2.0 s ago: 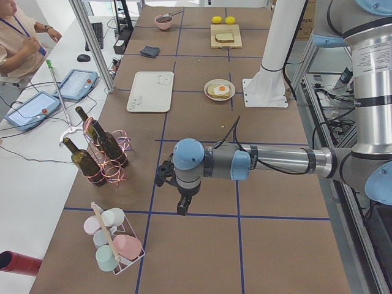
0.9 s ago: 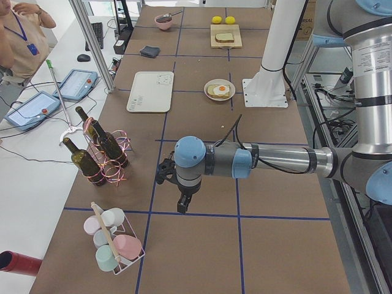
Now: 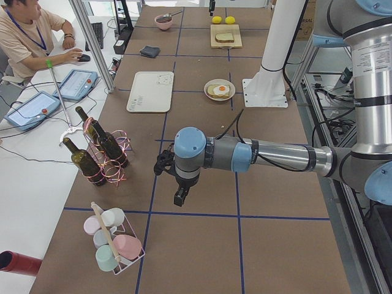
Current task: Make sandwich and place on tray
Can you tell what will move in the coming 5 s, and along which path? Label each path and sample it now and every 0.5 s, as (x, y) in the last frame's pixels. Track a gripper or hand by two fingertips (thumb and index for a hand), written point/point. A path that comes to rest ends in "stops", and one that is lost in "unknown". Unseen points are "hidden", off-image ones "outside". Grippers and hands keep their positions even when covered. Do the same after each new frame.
plain bread slice: (225, 37) (225, 37) (225, 37) (225, 38) (225, 38) (225, 38) (226, 38) (221, 40) (217, 47) (217, 62) (218, 78)
human hand on the right: (64, 45)/(66, 49) (64, 45)/(66, 49) (64, 45)/(66, 48) (64, 45)/(66, 49) (64, 45)/(66, 49) (64, 45)/(66, 49) (64, 45)/(66, 49) (54, 24)/(54, 23) (45, 6)/(43, 1) (44, 5)/(41, 1) (43, 4)/(39, 0)
robot's right gripper: (212, 17)/(211, 14) (219, 26)/(218, 23) (220, 31)/(219, 28) (221, 36)/(220, 34) (222, 37)/(221, 35) (222, 35)/(222, 35) (223, 35)/(223, 35) (222, 33)/(222, 33) (210, 44)/(210, 44) (211, 65)/(211, 65) (215, 77)/(215, 77)

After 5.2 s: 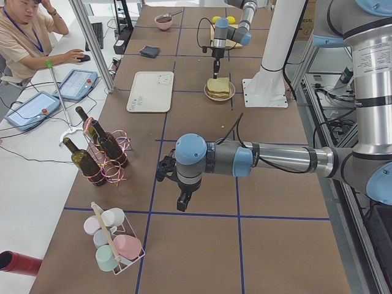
human hand on the right: (42, 4)/(38, 0) (42, 4)/(38, 0) (42, 5)/(37, 0) (41, 7)/(35, 1) (40, 9)/(34, 1) (39, 9)/(35, 1) (39, 10)/(35, 1) (38, 9)/(35, 1) (38, 9)/(35, 2) (45, 26)/(43, 26) (51, 42)/(50, 48)
robot's left gripper: (184, 207)/(193, 186) (184, 207)/(193, 186) (183, 206)/(192, 186) (172, 197)/(184, 179) (153, 176)/(171, 164) (162, 145)/(177, 132) (185, 120)/(196, 106) (203, 114)/(207, 99) (214, 107)/(214, 96) (220, 102)/(220, 94) (221, 104)/(221, 97)
robot's right gripper: (216, 80)/(216, 80) (216, 82)/(216, 82) (210, 79)/(210, 77) (195, 59)/(195, 54) (189, 38)/(188, 32) (198, 14)/(196, 8) (208, 8)/(206, 3) (210, 8)/(209, 2) stops

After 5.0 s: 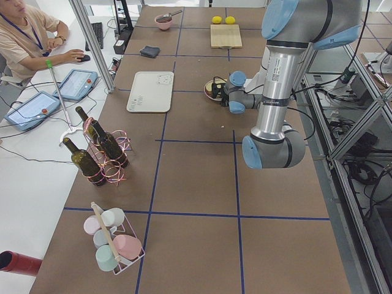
plain bread slice: (217, 86) (215, 83) (212, 81) (201, 79) (179, 81) (158, 82) (151, 82) stops
round white plate: (219, 90) (216, 87) (214, 84) (202, 83) (181, 84) (160, 85) (153, 86) stops
bread slice with fried egg: (219, 91) (216, 88) (214, 84) (202, 83) (181, 85) (160, 86) (153, 87) stops
human hand on the left: (79, 51)/(85, 53) (79, 51)/(85, 53) (79, 51)/(85, 53) (75, 47)/(80, 49) (66, 39)/(71, 39) (57, 31)/(62, 29) (43, 25)/(45, 22) (26, 19)/(25, 15) (15, 16)/(11, 10) stops
robot's left gripper: (221, 104)/(221, 97) (221, 100)/(221, 100) (220, 97)/(220, 96) (200, 88)/(200, 88) (168, 86)/(168, 86) (154, 94)/(154, 94) (152, 96)/(153, 94) (151, 99)/(155, 88) (164, 113)/(170, 101) (166, 152)/(176, 138) (176, 198)/(183, 178)

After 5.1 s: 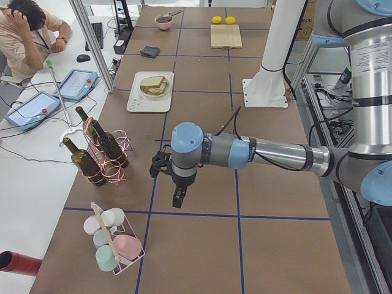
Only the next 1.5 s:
human hand on the left: (12, 17)/(10, 10) (14, 17)/(14, 11) (17, 17)/(19, 12) (18, 17)/(21, 12)
robot's left gripper: (180, 206)/(187, 185) (196, 227)/(201, 204) (193, 226)/(199, 203) (190, 225)/(197, 202)

